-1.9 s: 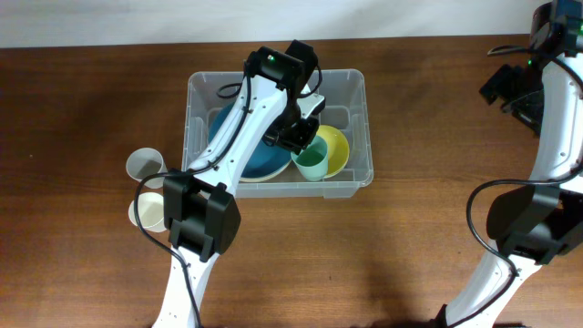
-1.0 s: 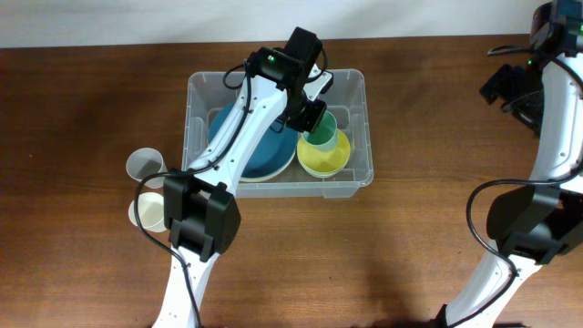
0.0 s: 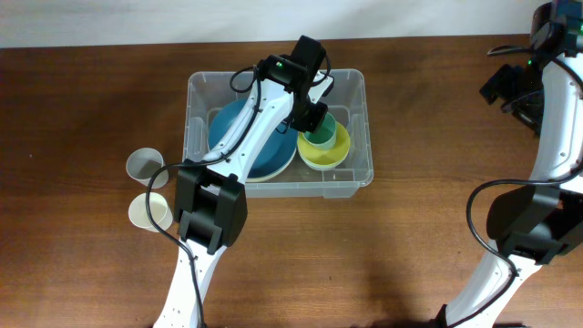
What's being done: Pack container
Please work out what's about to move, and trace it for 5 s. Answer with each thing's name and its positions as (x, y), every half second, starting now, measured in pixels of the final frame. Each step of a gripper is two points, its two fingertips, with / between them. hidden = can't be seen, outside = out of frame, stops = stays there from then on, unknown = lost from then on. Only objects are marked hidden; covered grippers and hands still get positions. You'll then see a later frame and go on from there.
green cup: (320, 131) (317, 123) (315, 114) (312, 106) (308, 123) (309, 139) (311, 151) stops
yellow bowl: (323, 144) (317, 133) (310, 122) (303, 111) stops
robot's left gripper: (309, 124)/(309, 124) (286, 101)/(286, 102) (289, 97)/(289, 97) (301, 99)/(302, 99) (294, 120)/(295, 120) (306, 138)/(307, 138) (301, 143)/(301, 143) (298, 143)/(298, 143) (292, 140)/(305, 147) (274, 97)/(297, 108) (151, 81)/(197, 75)

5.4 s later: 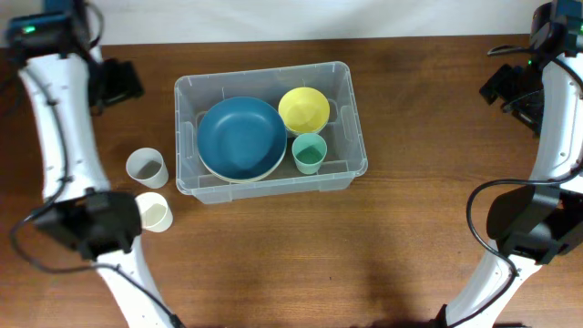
grey cup: (147, 168) (147, 168) (147, 168) (147, 168) (139, 168) (177, 111) (223, 62) (256, 96) (289, 130) (309, 150) (309, 150)
robot's left gripper: (91, 120)/(136, 101) (97, 164)/(139, 142) (112, 184)/(151, 162) (127, 181)/(146, 171) (131, 177)/(132, 176) (61, 96)/(62, 96) (246, 75)/(247, 75) (295, 128)/(295, 128) (290, 130)/(293, 131) (246, 116)/(290, 124) (90, 130)/(148, 108)

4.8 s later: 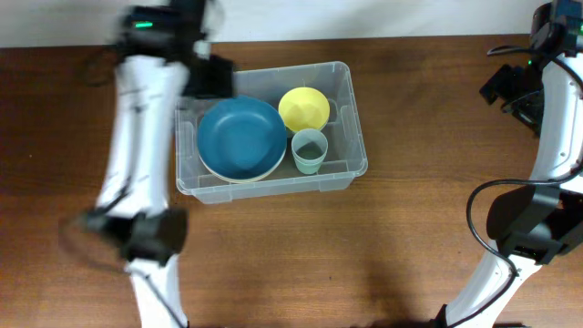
cream cup: hidden (150, 212) (150, 212) (150, 212) (152, 215) (146, 215) (173, 140) (274, 106) (302, 137) (310, 145) (309, 146)
robot's left gripper: (165, 95)/(217, 90) (75, 206)/(124, 172) (118, 236)/(159, 205) (114, 244)/(149, 211) (127, 242)/(147, 224) (136, 229)/(136, 229) (84, 142)/(84, 142) (256, 105)/(256, 105) (291, 138)/(293, 139) (250, 127)/(294, 135) (222, 130)/(268, 135)

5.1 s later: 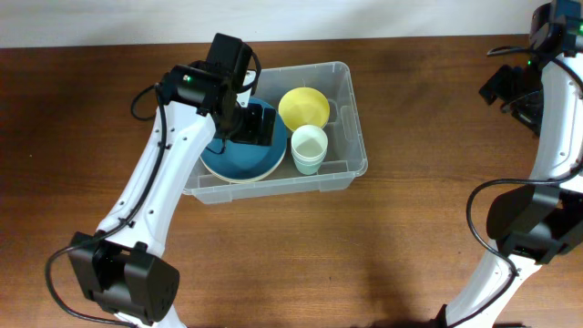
robot's left gripper: (222, 130)/(268, 135) (224, 119)/(269, 130) (219, 117)/(262, 136) (167, 162)/(217, 173) (149, 188)/(201, 194) (150, 202)/(201, 208) stops
robot's right gripper: (491, 104)/(532, 133) (491, 104)/(532, 133) (491, 104)/(532, 133) (491, 104)/(532, 133) (491, 104)/(532, 133) (491, 104)/(532, 133) (491, 104)/(532, 133) (491, 104)/(532, 133) (491, 104)/(532, 133) (491, 104)/(532, 133) (483, 75)/(523, 104)

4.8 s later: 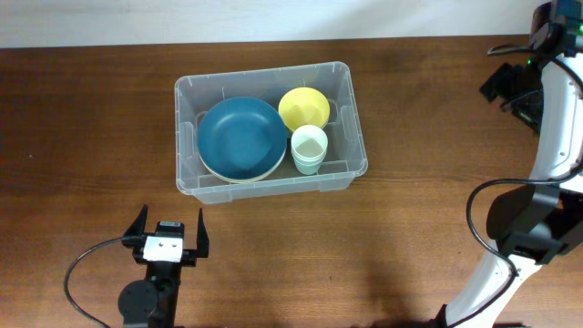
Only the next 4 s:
robot's right gripper: (491, 100)/(531, 130) (453, 60)/(498, 83) (466, 136)/(514, 158) (436, 184)/(486, 192) (425, 192)/(475, 193) (413, 199)/(460, 199) stops

